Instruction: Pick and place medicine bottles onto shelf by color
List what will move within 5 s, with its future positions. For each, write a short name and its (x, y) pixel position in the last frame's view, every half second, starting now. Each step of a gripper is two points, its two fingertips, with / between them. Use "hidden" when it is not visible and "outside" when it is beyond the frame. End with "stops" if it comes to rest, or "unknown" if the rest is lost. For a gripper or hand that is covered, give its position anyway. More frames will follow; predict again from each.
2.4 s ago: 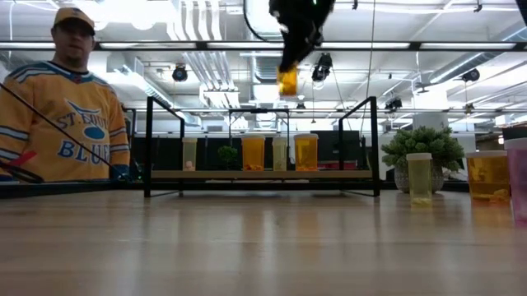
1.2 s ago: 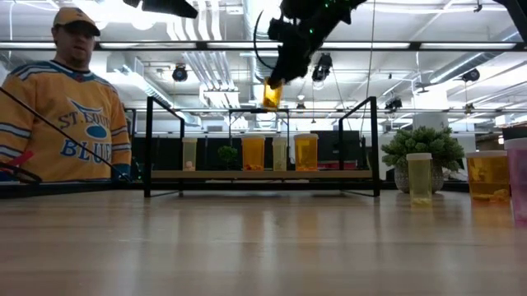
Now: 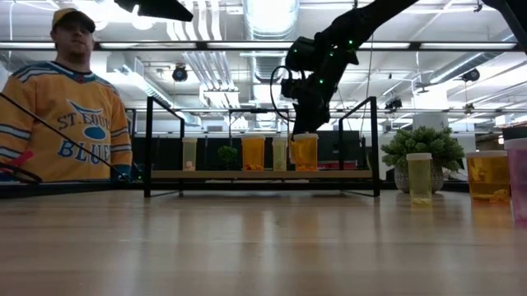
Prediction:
robot's left gripper: (181, 9)/(188, 15) (181, 9)/(188, 15) (181, 9)/(188, 15) (181, 9)/(188, 15) (182, 8)/(188, 15) (182, 8)/(188, 13) (183, 9)/(191, 10) (192, 16)/(200, 16) (199, 20)/(209, 17) outside outside
robot's right gripper: (292, 140)/(296, 142) (293, 144)/(299, 146) (291, 136)/(296, 140) (293, 138)/(299, 142) (291, 135)/(298, 139) (294, 105)/(298, 111) (300, 70)/(297, 78) (323, 25)/(315, 38) (351, 10)/(340, 24) outside/(350, 9) outside/(351, 13)

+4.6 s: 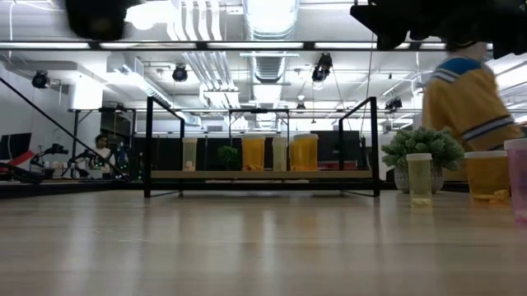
pale green pill bottle: hidden hidden hidden hidden hidden (194, 27) (201, 42) (209, 80) (216, 132) (217, 147) (217, 148)
robot's left gripper: outside outside outside outside outside (163, 23)/(159, 8) (200, 45)/(198, 37) (205, 51)/(204, 49) (211, 122)/(208, 123) (212, 137)/(209, 138) (212, 139)/(209, 139)

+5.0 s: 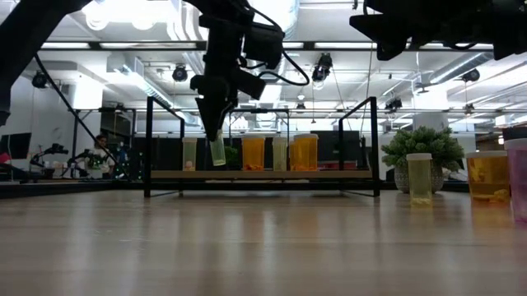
robot's left gripper: (212, 139)/(209, 139) (214, 139)/(212, 139) (212, 141)/(210, 141) (212, 144)/(209, 145) (213, 143)/(209, 144) (212, 111)/(209, 111) (226, 68)/(224, 65) (220, 55)/(218, 49) (225, 82)/(224, 83) (222, 120)/(222, 120) (220, 133)/(220, 133)
robot's right gripper: (365, 4)/(350, 21) (365, 4)/(350, 21) (365, 4)/(350, 21) (365, 4)/(350, 21) (365, 4)/(350, 21) (365, 3)/(350, 21) (365, 10)/(350, 27) (354, 21)/(345, 39) (320, 44)/(319, 53) (313, 59)/(314, 65) (313, 58)/(314, 64)

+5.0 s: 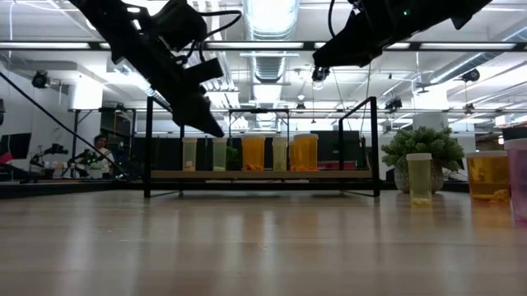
robot's left gripper: (220, 133)/(220, 133) (220, 118)/(220, 118) (218, 45)/(218, 45) (204, 22)/(204, 22) (182, 16)/(182, 16) (167, 13)/(167, 13) (163, 13)/(163, 13) stops
robot's right gripper: (313, 58)/(314, 64) (313, 58)/(314, 65) (295, 55)/(298, 60) (268, 68)/(272, 72) (225, 71)/(231, 74) (189, 82)/(196, 86) (178, 99)/(187, 102) (186, 106)/(195, 111) (181, 115)/(191, 120) (182, 128)/(192, 129) (182, 145)/(191, 145)

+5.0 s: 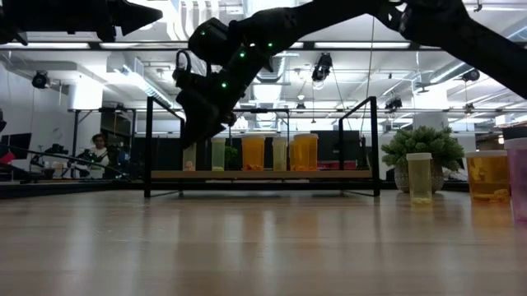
pale bottle with pink pills: (189, 154) (188, 154) (216, 97) (271, 119) (279, 145) (280, 155) stops
robot's left gripper: (160, 12)/(160, 12) (160, 12)/(160, 12) (160, 11)/(160, 11) (160, 11)/(160, 11) (160, 9)/(160, 9) (160, 9)/(160, 9) (160, 9)/(160, 9) (160, 9)/(160, 9) outside outside outside
robot's right gripper: (182, 145)/(191, 145) (184, 143)/(188, 143) (214, 92)/(217, 93) (270, 116)/(274, 117) (271, 140)/(277, 140) (271, 149)/(277, 149) (271, 151)/(280, 152) (271, 140)/(279, 141) (262, 84)/(267, 87) (291, 76)/(292, 81) (287, 63)/(289, 69)

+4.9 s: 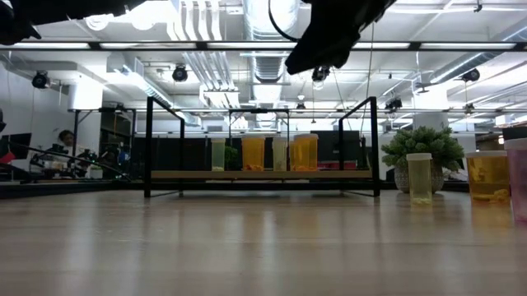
pale yellow pill bottle: (420, 178) (420, 178) (420, 178) (420, 178) (420, 178) (420, 178) (413, 173) (334, 126) (269, 95) (285, 131) (292, 151)
robot's right gripper: (287, 66)/(288, 72) (347, 78)/(349, 85) (417, 71)/(422, 74) (423, 126)/(438, 126) (413, 155)/(425, 150) (416, 165)/(423, 162) (409, 158)/(414, 156) (334, 106)/(340, 110) (270, 88)/(274, 89) (292, 131)/(295, 131) (291, 146)/(294, 146)

